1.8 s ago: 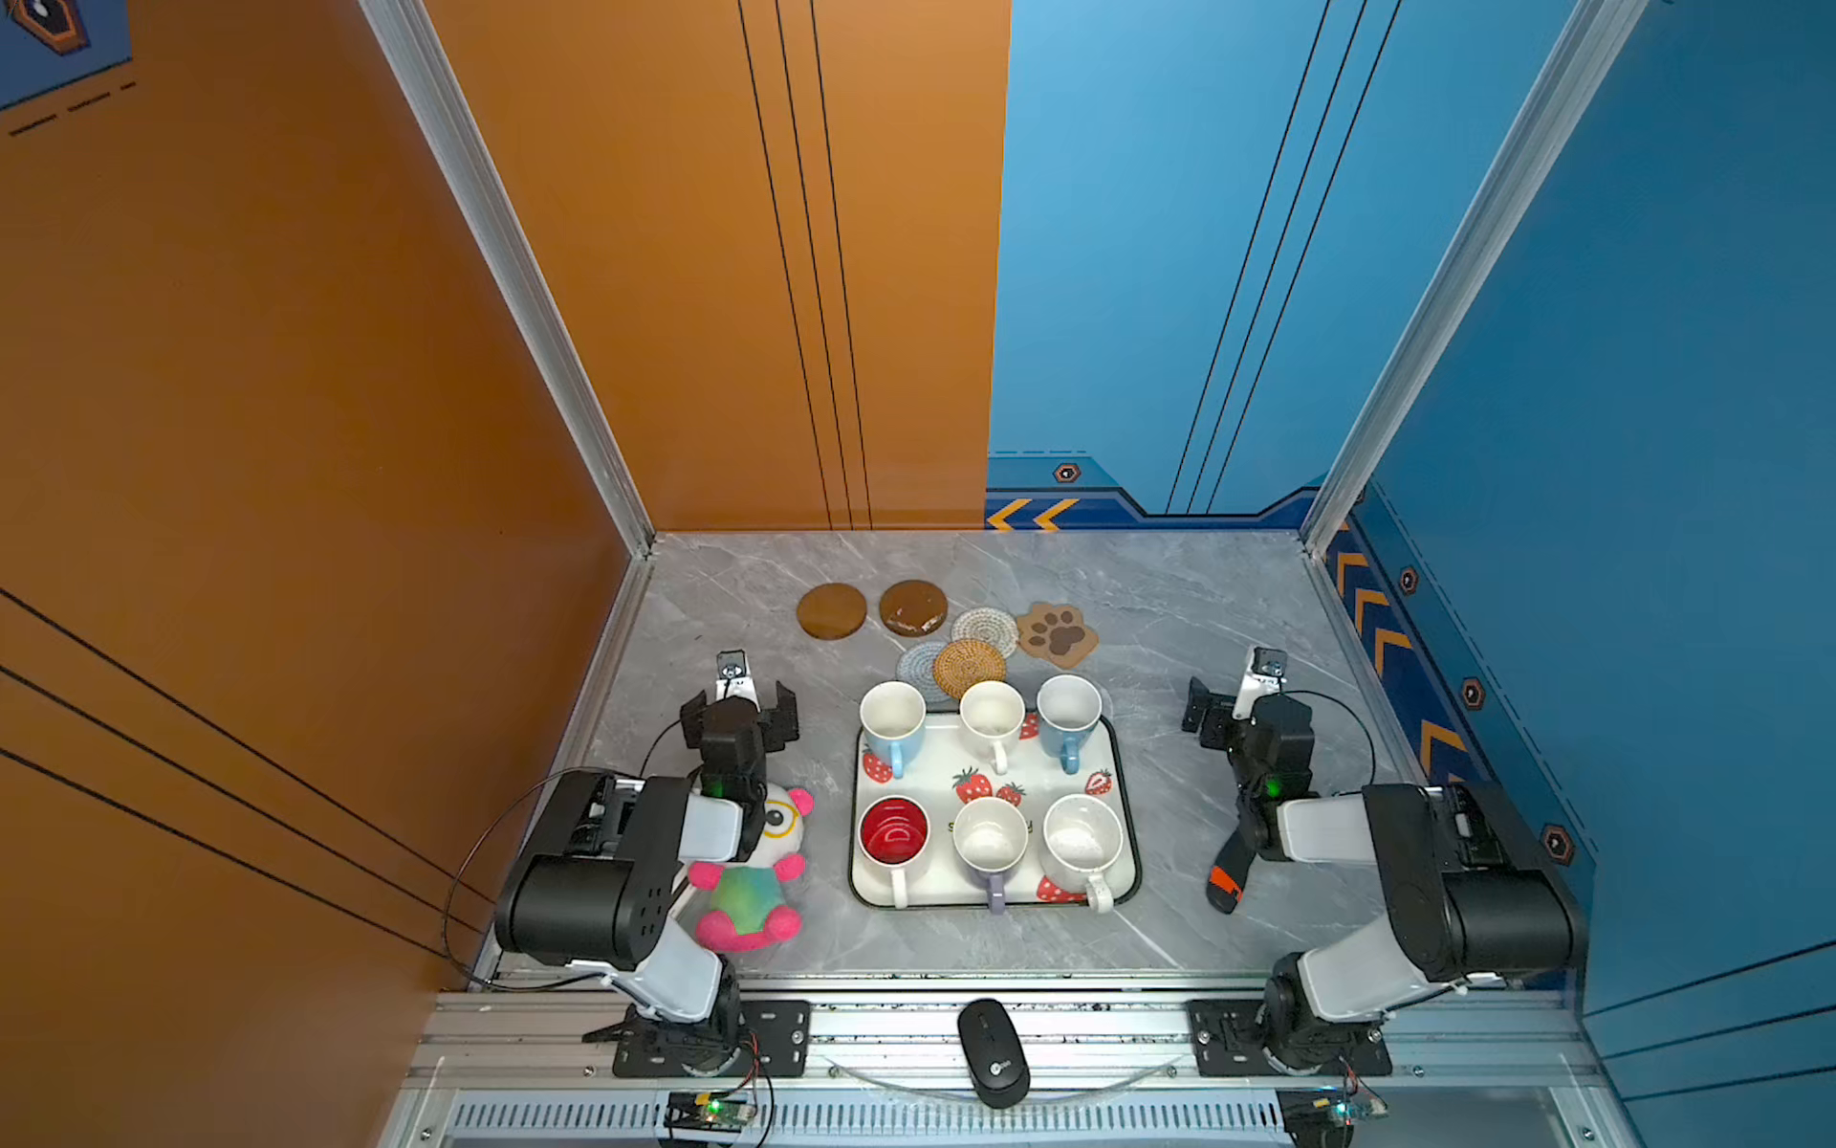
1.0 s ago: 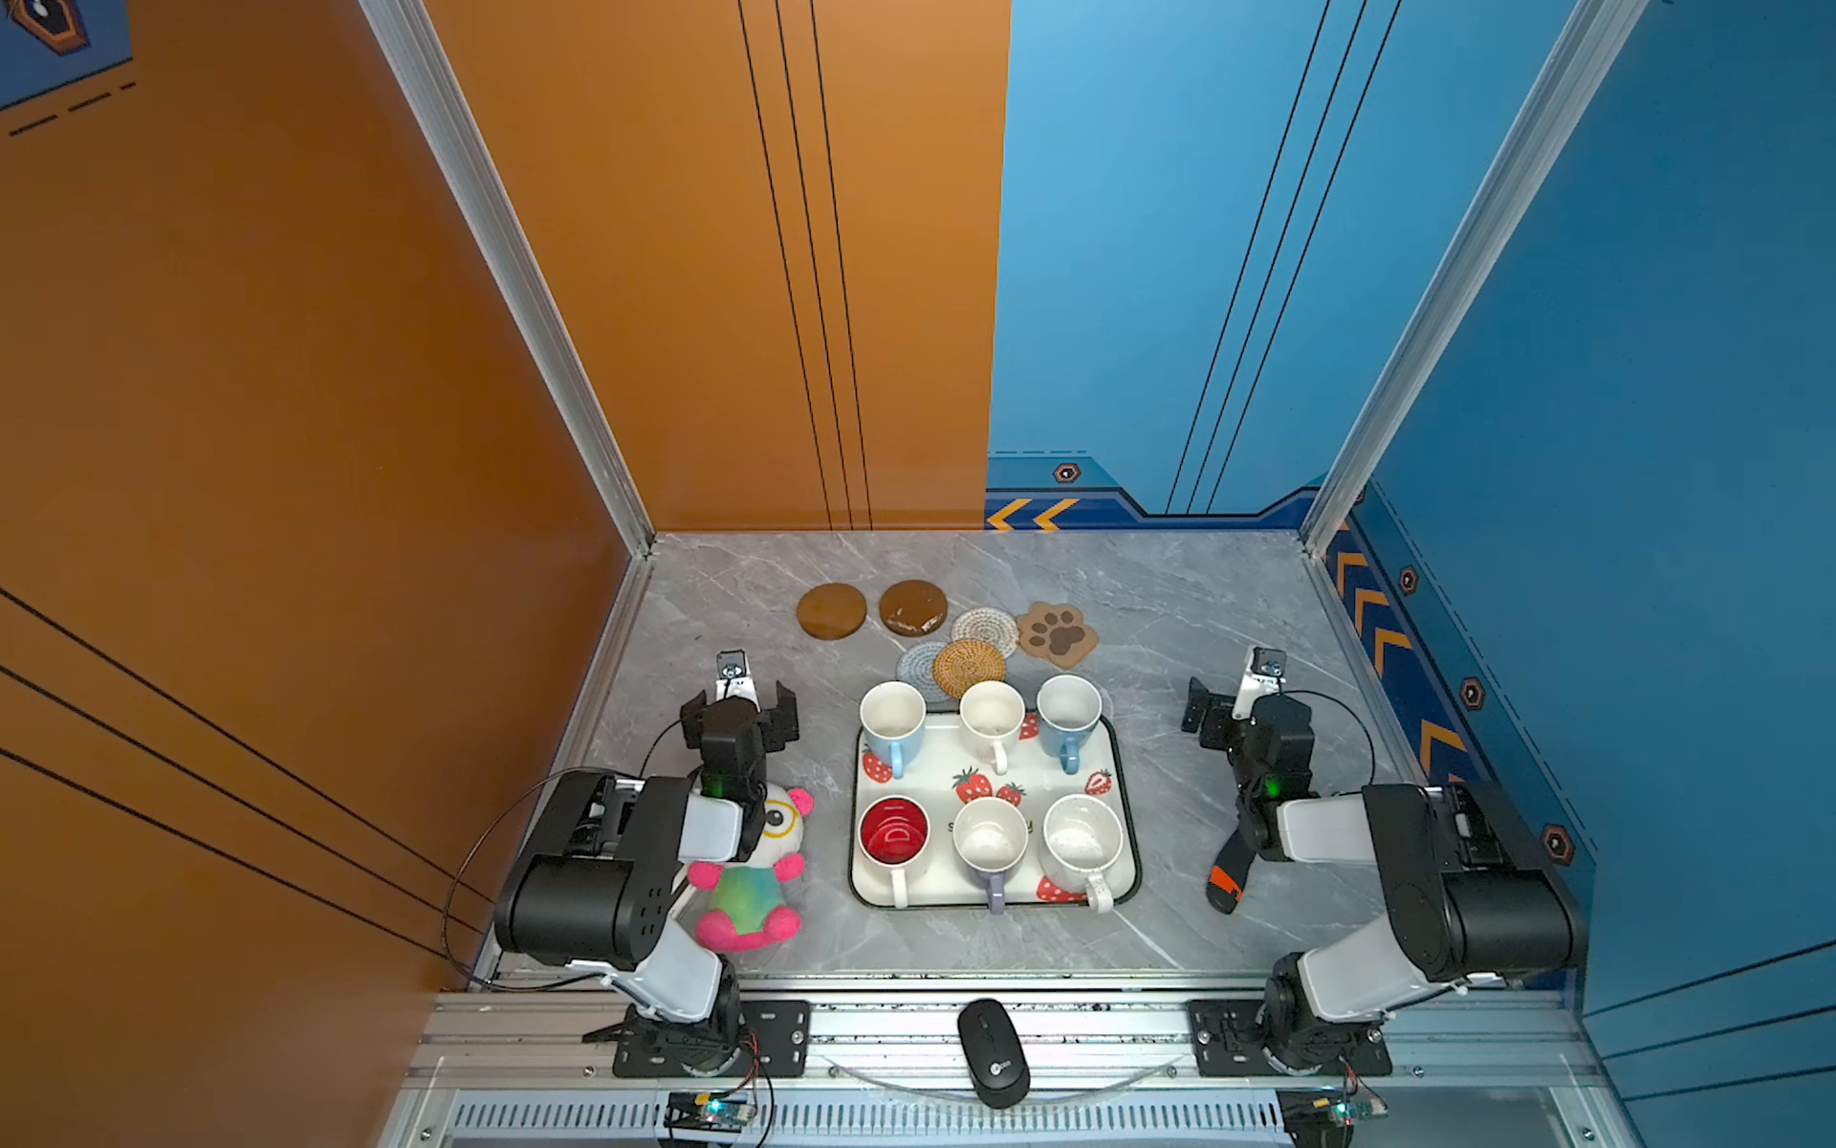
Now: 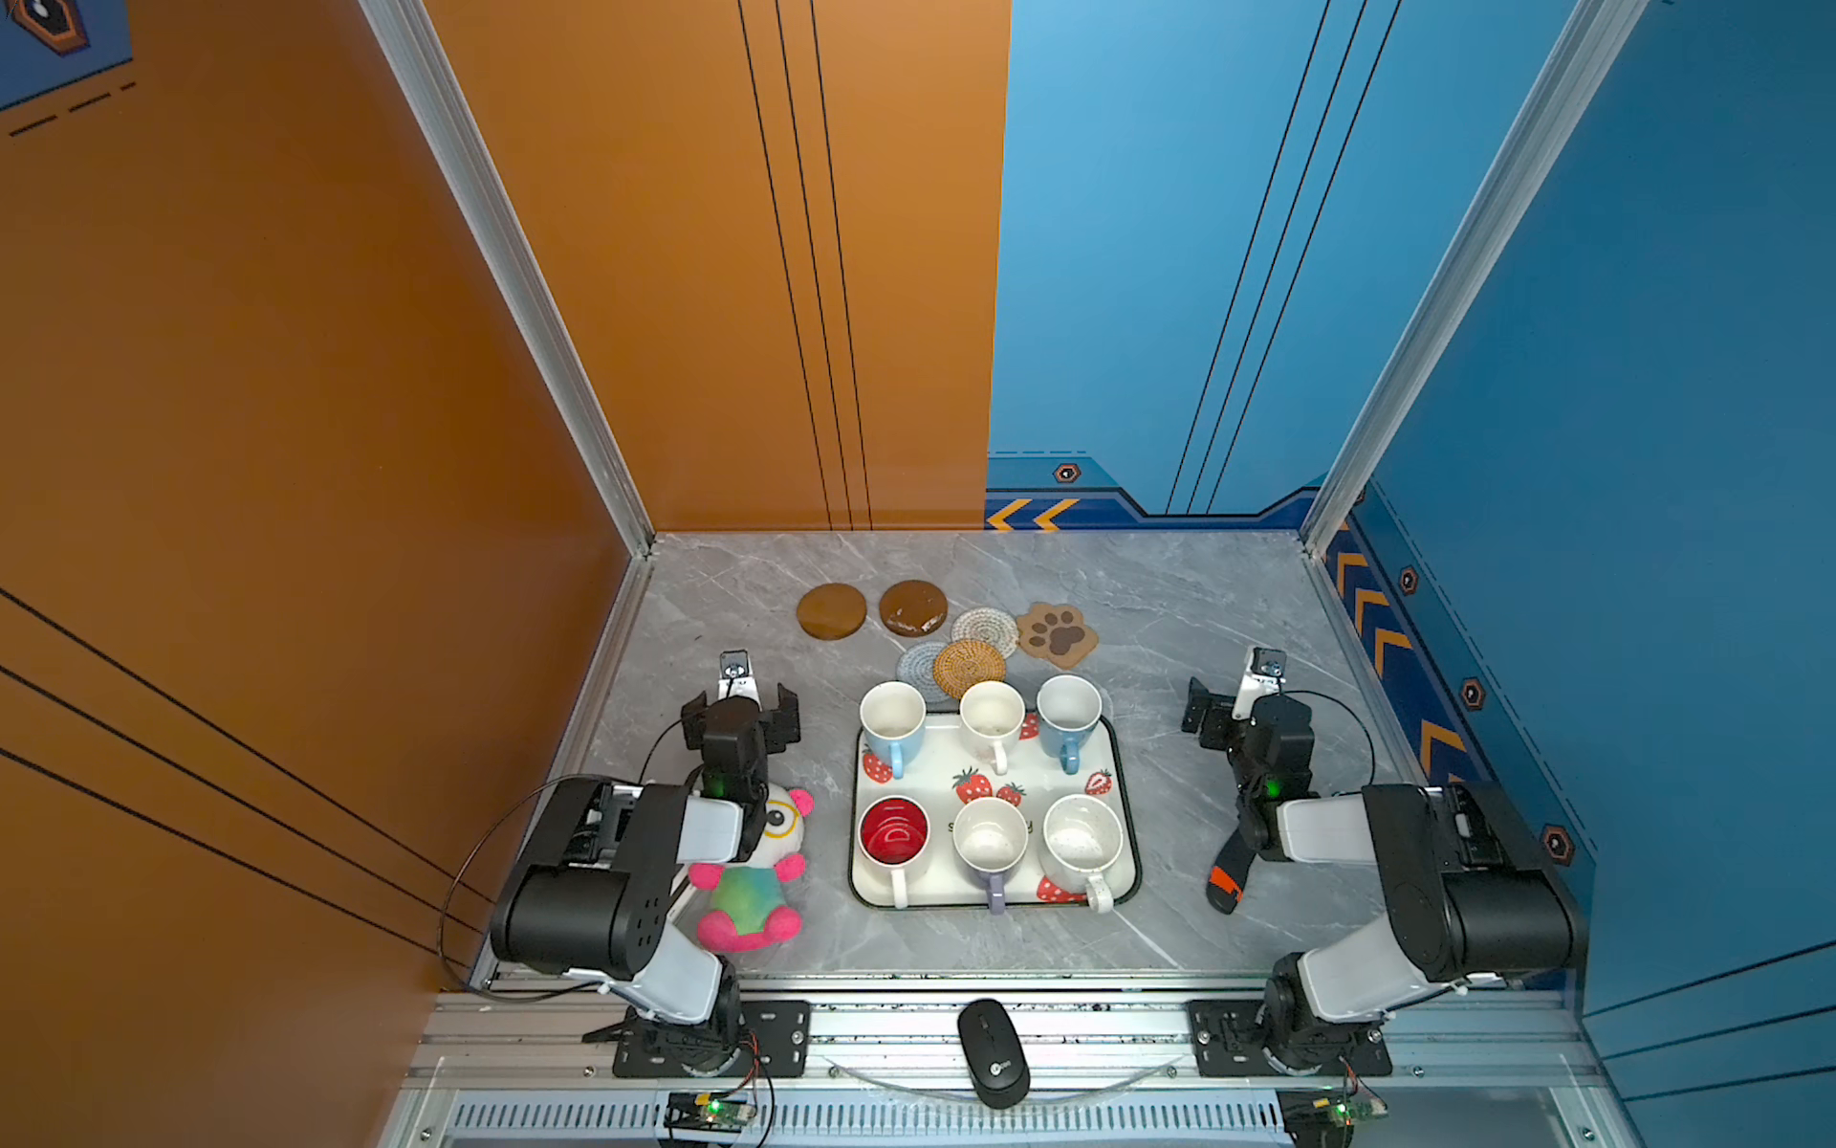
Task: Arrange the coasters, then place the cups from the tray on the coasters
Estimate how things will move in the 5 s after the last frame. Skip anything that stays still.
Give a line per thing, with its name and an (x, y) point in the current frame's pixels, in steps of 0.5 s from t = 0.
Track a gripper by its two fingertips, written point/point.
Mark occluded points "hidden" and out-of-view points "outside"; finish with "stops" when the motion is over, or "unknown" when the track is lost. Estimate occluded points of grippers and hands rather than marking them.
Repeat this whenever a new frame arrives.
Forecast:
paw-shaped cork coaster: (1056, 634) (1056, 634) (1056, 634) (1056, 634) (1056, 634) (1056, 634) (1056, 634) (1060, 634) (1089, 627) (1116, 623) (1133, 623)
robot's left gripper: (709, 693)/(777, 684) (706, 626)/(781, 616) (778, 619)/(847, 617) (822, 608)/(883, 608) (839, 608)/(899, 609) (852, 606)/(911, 610) stops
robot's right gripper: (1197, 683)/(1267, 693) (1207, 654)/(1281, 666) (1146, 556)/(1205, 556) (1029, 604)/(1079, 598) (1019, 639)/(1069, 630) (1024, 650)/(1075, 638) (1022, 652)/(1072, 638) (1025, 646)/(1072, 634) (1057, 634)/(1103, 628) (1080, 625)/(1126, 625) (1097, 621)/(1143, 625)

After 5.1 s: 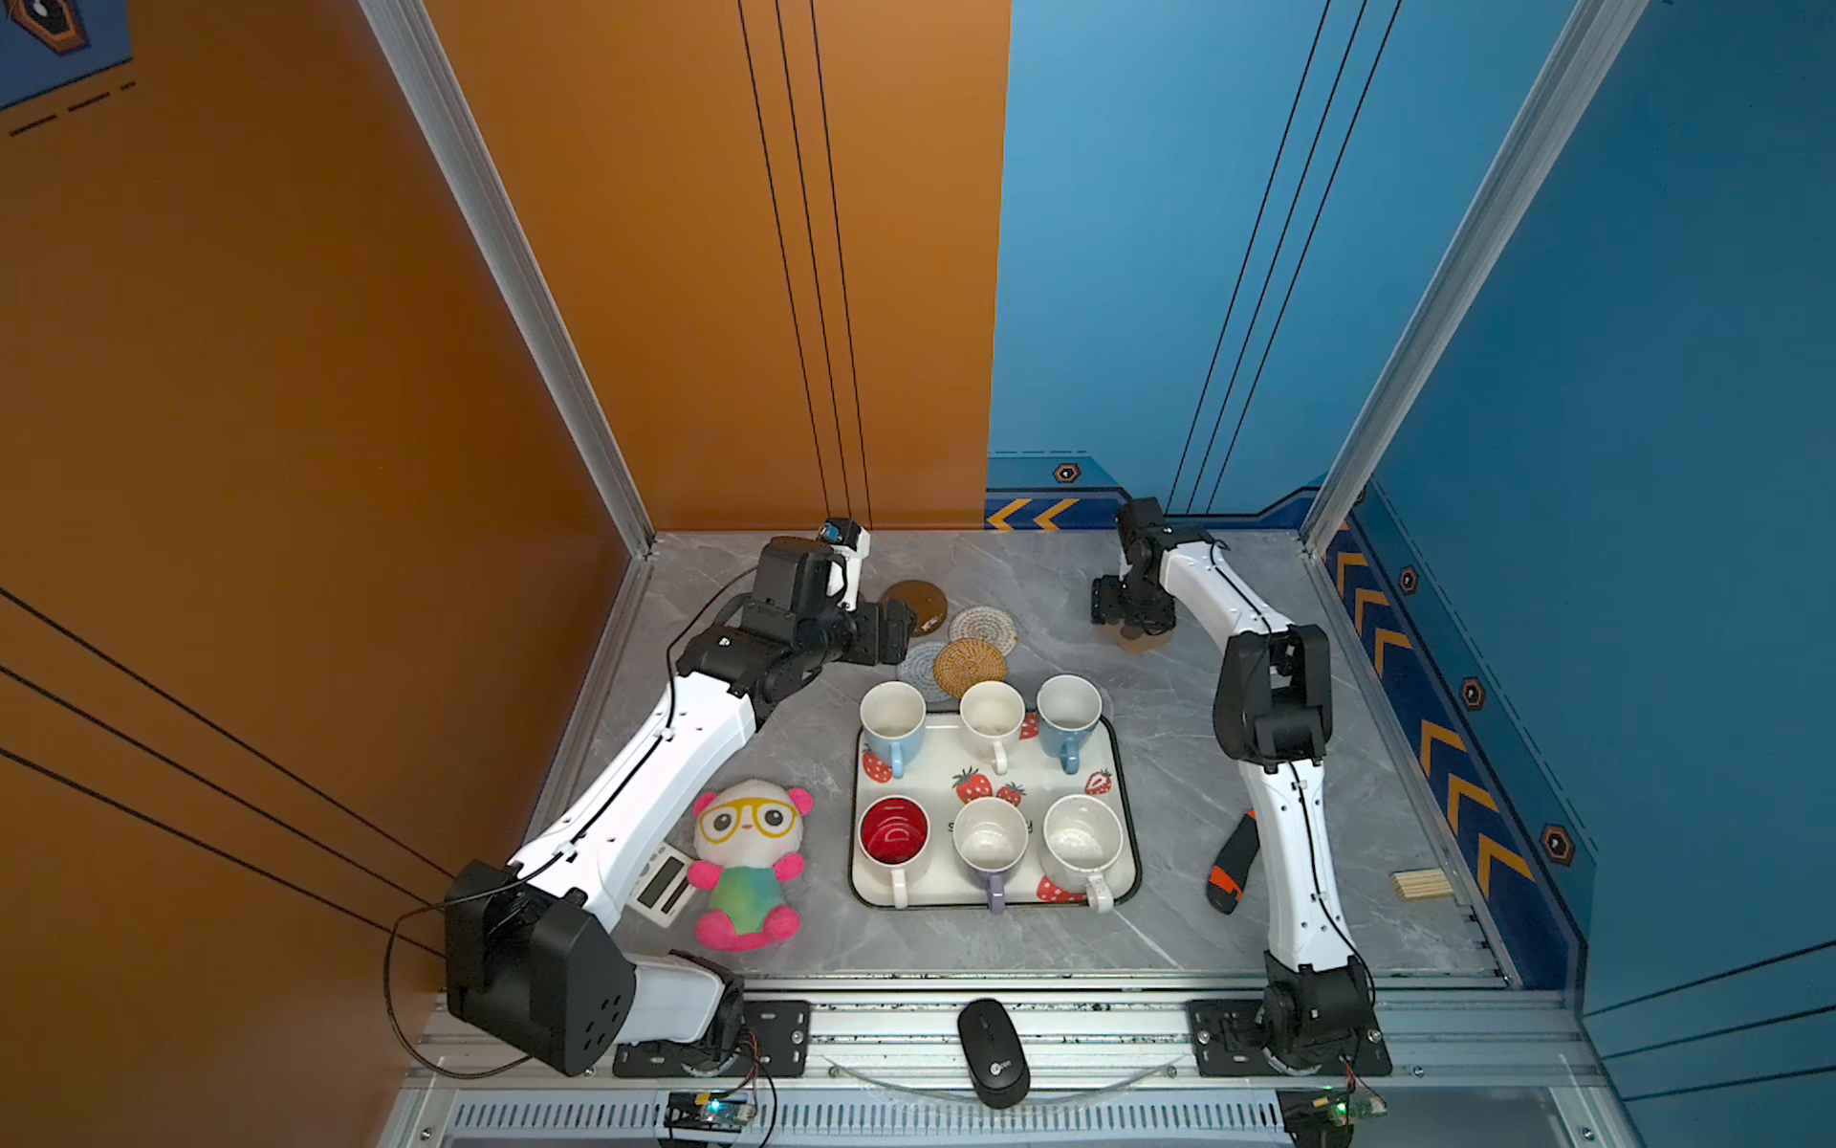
white braided coaster: (984, 631) (984, 631) (984, 631) (984, 631) (982, 631) (993, 625) (1030, 611) (1059, 608) stops
tan woven rattan coaster: (970, 666) (970, 666) (970, 666) (970, 666) (970, 666) (974, 661) (1007, 646) (1030, 637) stops
robot's left gripper: (853, 611)/(915, 618) (853, 611)/(915, 619) (854, 611)/(916, 620) (864, 617)/(925, 625) (883, 632)/(935, 639) (896, 630)/(945, 637) (901, 631)/(949, 637) (990, 597)/(1012, 600) (1028, 629)/(1036, 630) (1029, 647)/(1029, 647) (1016, 642)/(1016, 642)
robot's right gripper: (1100, 621)/(1145, 625) (1107, 620)/(1154, 625) (1103, 607)/(1154, 615) (1015, 591)/(1016, 591) (988, 619)/(989, 619) (993, 616)/(994, 617) (1039, 600)/(1040, 600) (1068, 598)/(1069, 598) (1070, 598)/(1071, 599) (1071, 601)/(1072, 602) (1078, 611)/(1079, 611)

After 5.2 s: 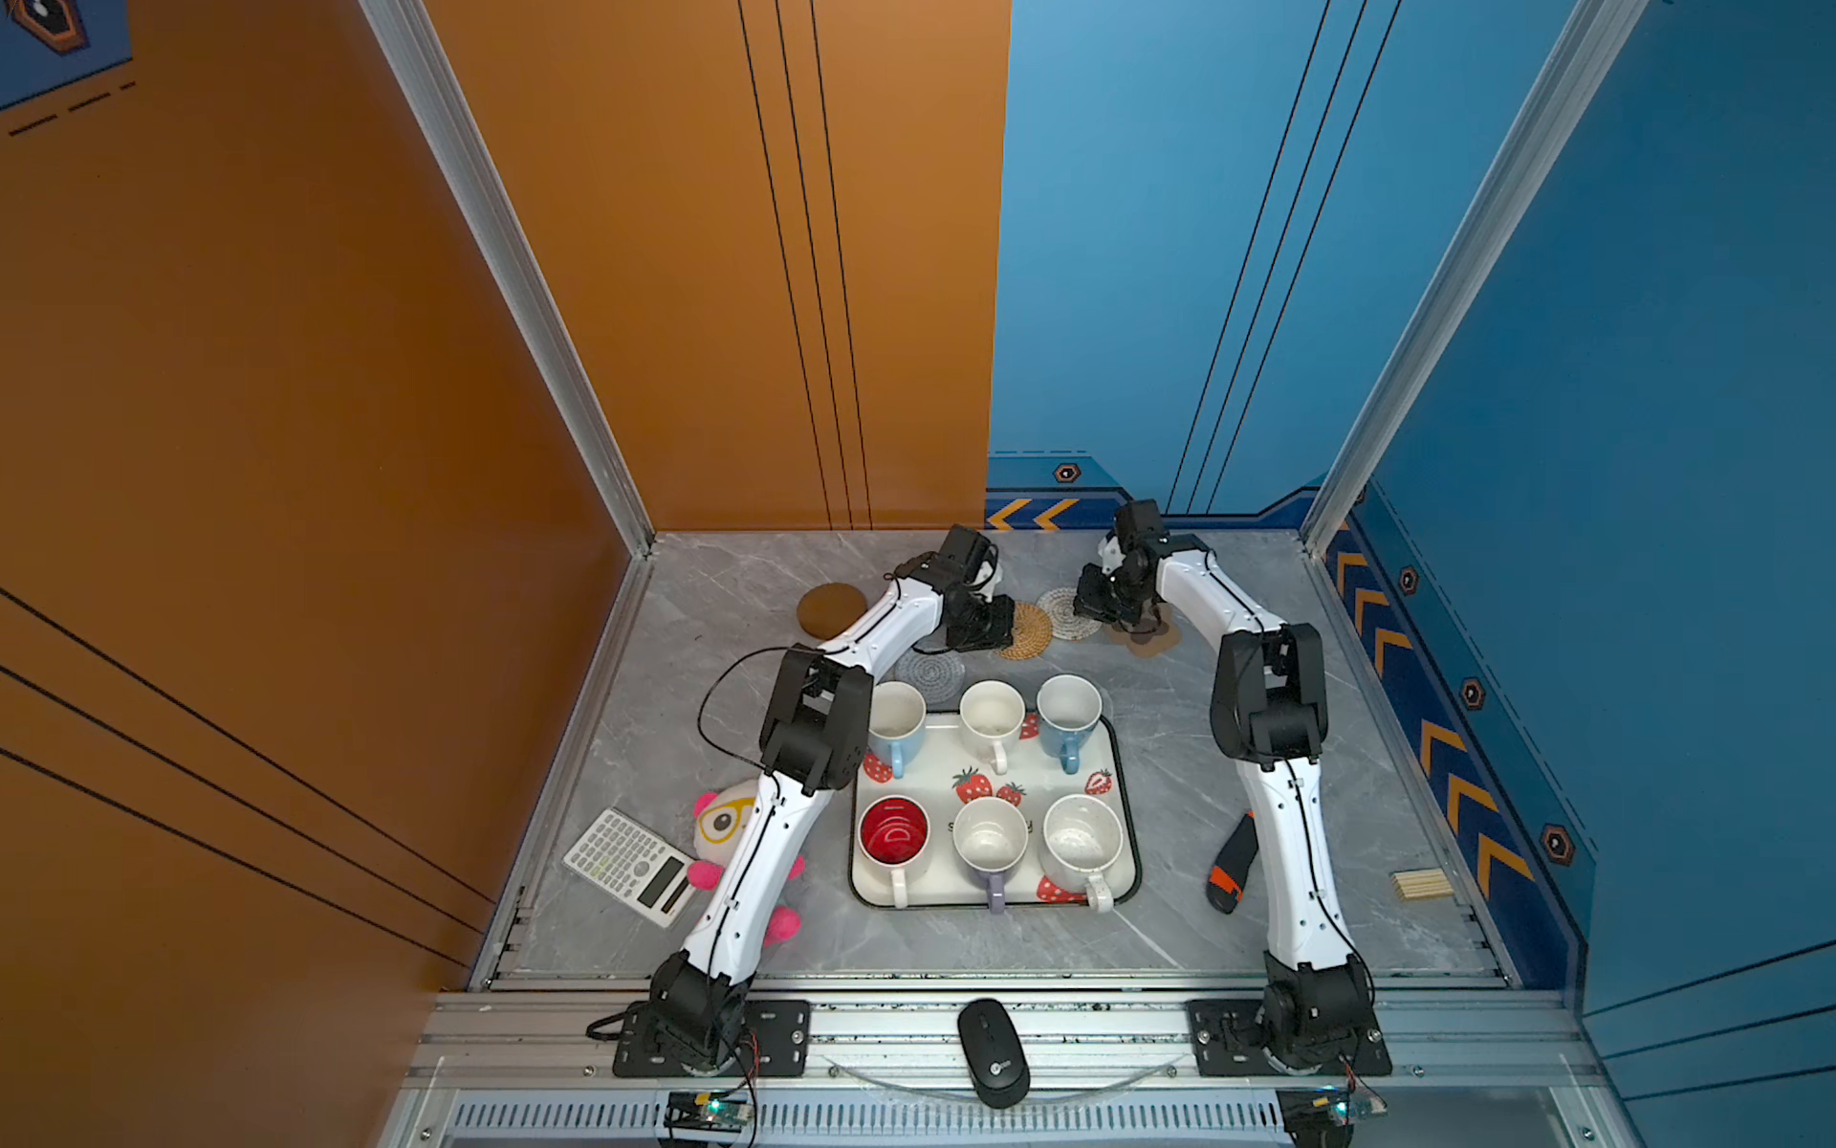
robot's left gripper: (1011, 636)/(1011, 636) (1011, 627)/(1011, 627) (1012, 620)/(1012, 620) (1014, 618)/(1014, 618) (1014, 615)/(1014, 615) (1016, 573)/(1016, 573) (879, 539)/(913, 540) (817, 577)/(863, 579) (826, 593)/(872, 596) stops
robot's right gripper: (1079, 612)/(1080, 612) (1092, 611)/(1093, 612) (1101, 610)/(1102, 611) (1101, 611)/(1102, 611) (1099, 611)/(1100, 612) (1103, 594)/(1104, 594) (1095, 571)/(1103, 574) (1083, 613)/(1115, 626) (1084, 625)/(1119, 640) stops

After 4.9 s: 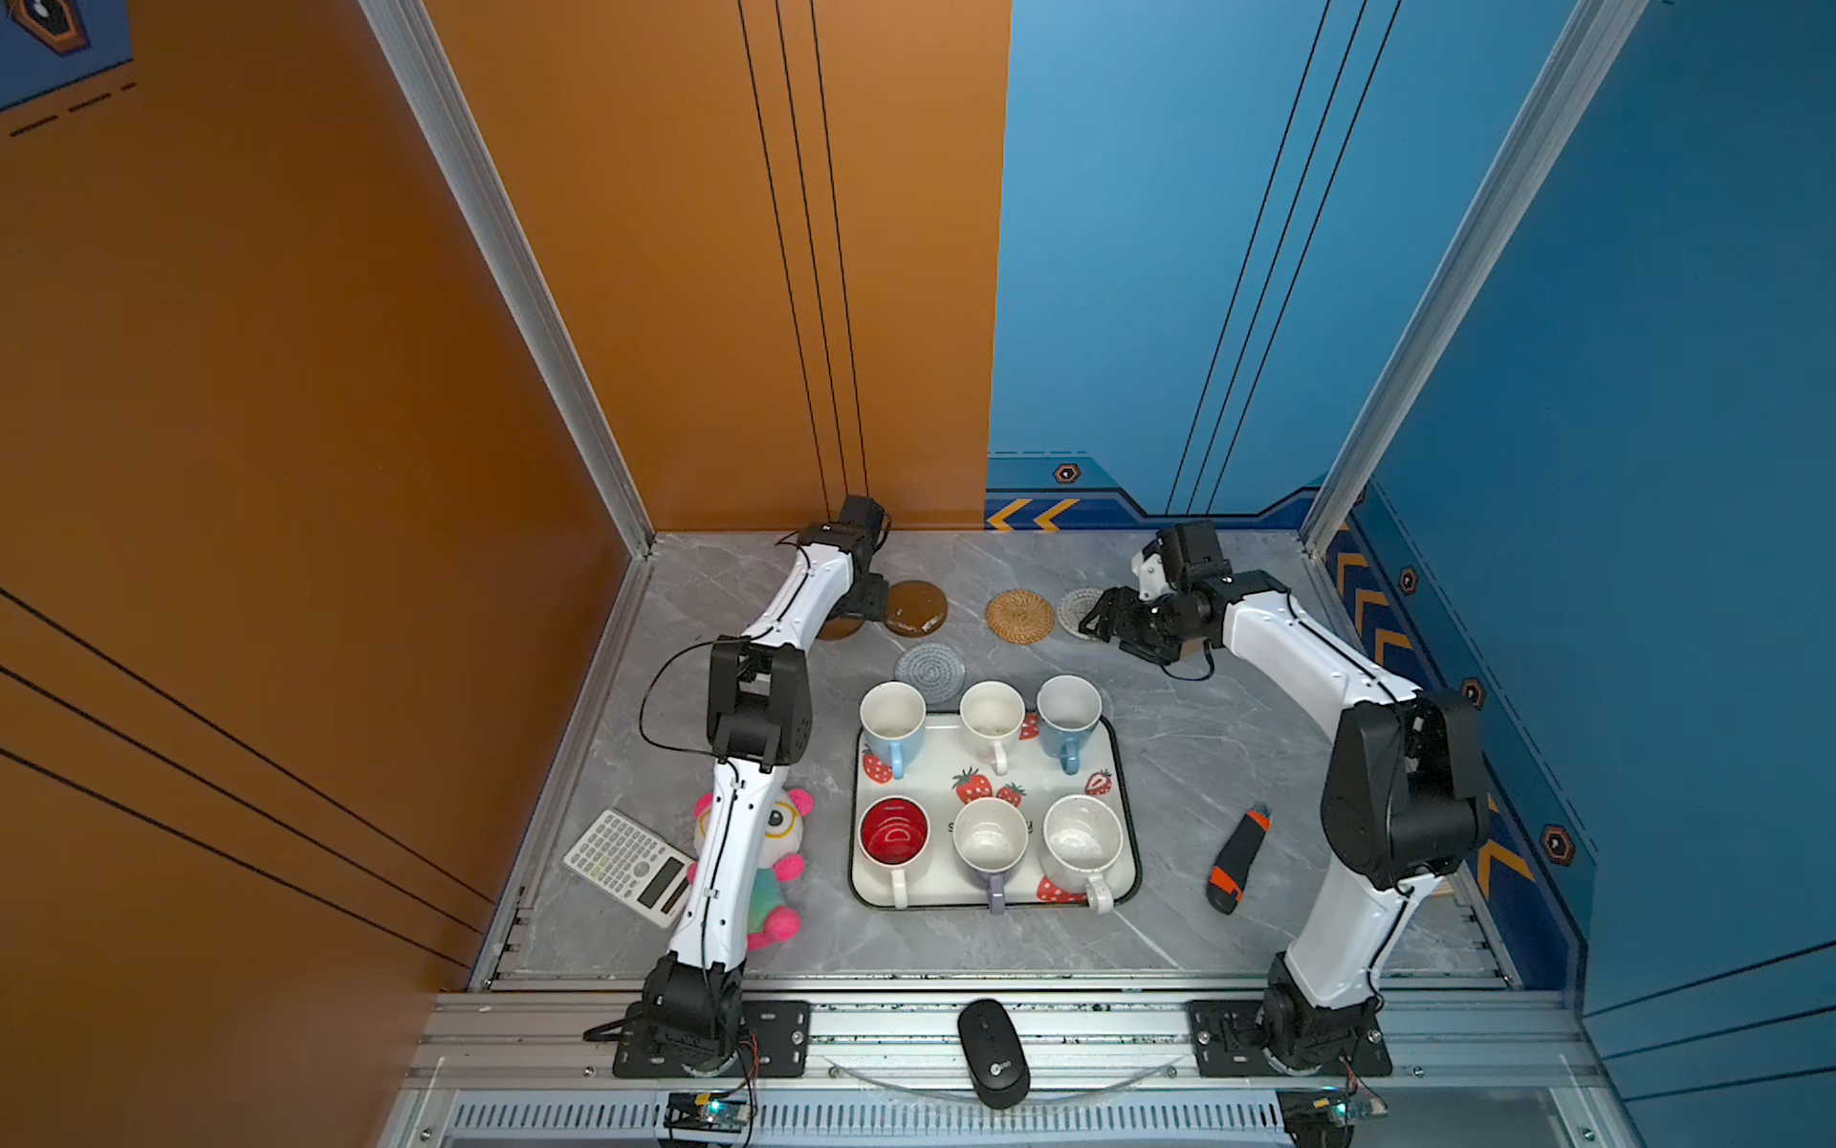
robot's left gripper: (825, 602)/(871, 605) (824, 602)/(869, 605) (815, 601)/(859, 604) (805, 600)/(849, 603) (821, 562)/(868, 564) (932, 568)/(986, 579) (929, 582)/(981, 595) (926, 581)/(977, 594) (908, 590)/(960, 601) (894, 594)/(946, 601) (866, 601)/(916, 605)

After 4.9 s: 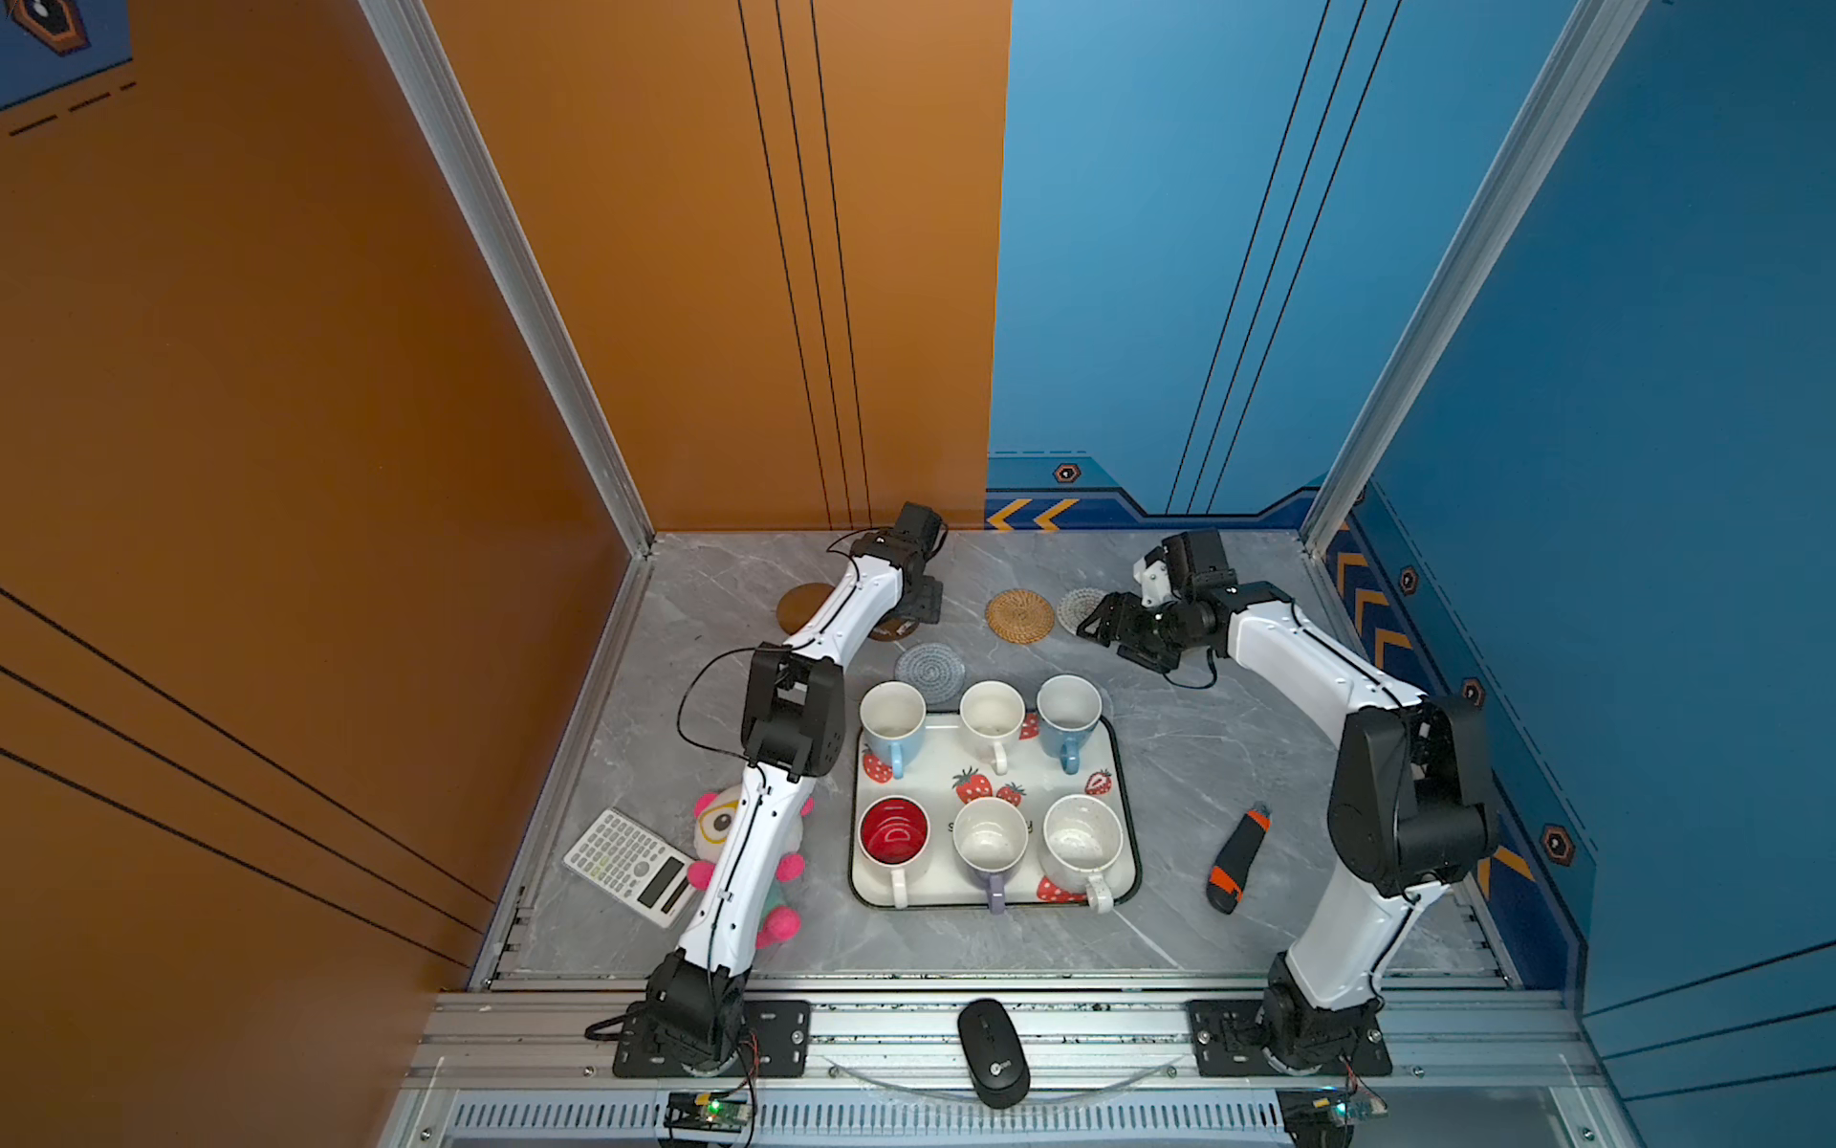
blue-grey round coaster: (929, 672) (929, 672) (929, 672) (929, 672) (929, 672) (931, 666) (940, 647) (946, 627) stops
robot's left gripper: (872, 599)/(923, 604) (863, 603)/(914, 607) (873, 580)/(926, 585) (925, 592)/(936, 594) (942, 650)/(942, 650) (941, 675)/(941, 675) (951, 657)/(951, 657) (951, 633)/(951, 633) (956, 619)/(956, 619) stops
robot's right gripper: (1082, 631)/(1118, 650) (1080, 632)/(1116, 651) (1080, 637)/(1116, 655) (1082, 633)/(1115, 650) (1092, 641)/(1114, 653) (1099, 645)/(1120, 656) (1104, 645)/(1124, 657) stops

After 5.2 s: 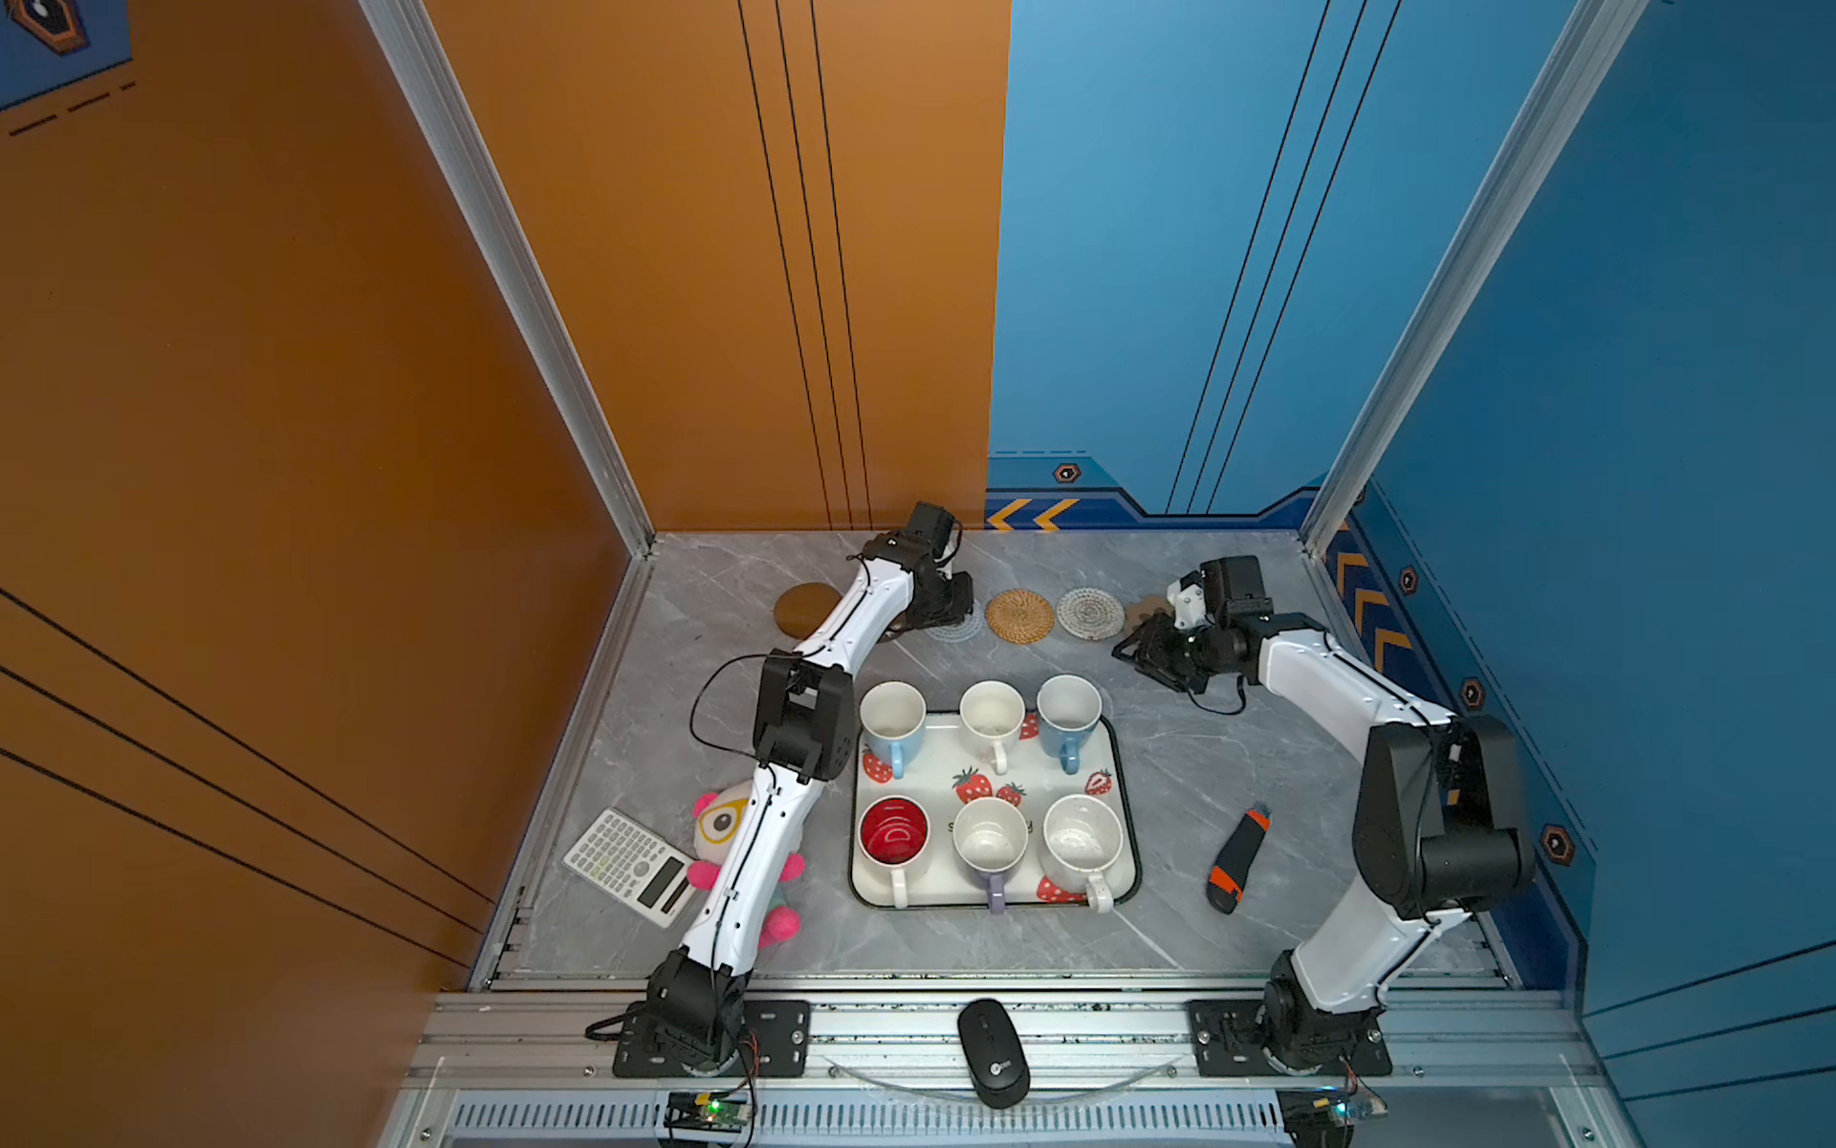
robot's left gripper: (963, 611)/(963, 611) (960, 561)/(963, 561) (874, 570)/(890, 569) (827, 614)/(845, 613) (801, 605)/(827, 602) (797, 613)/(823, 608) (796, 604)/(823, 598) (796, 603)/(822, 597) (791, 603)/(820, 596) (777, 611)/(817, 601) (787, 588)/(832, 576)
robot's right gripper: (1117, 653)/(1136, 666) (1120, 654)/(1140, 667) (1154, 647)/(1158, 650) (1156, 659)/(1157, 659) (1162, 659)/(1163, 660) (1159, 667)/(1160, 668) (1157, 657)/(1157, 658) (1160, 651)/(1161, 652) (1159, 649)/(1160, 650) (1186, 593)/(1187, 594) (1180, 598)/(1193, 603)

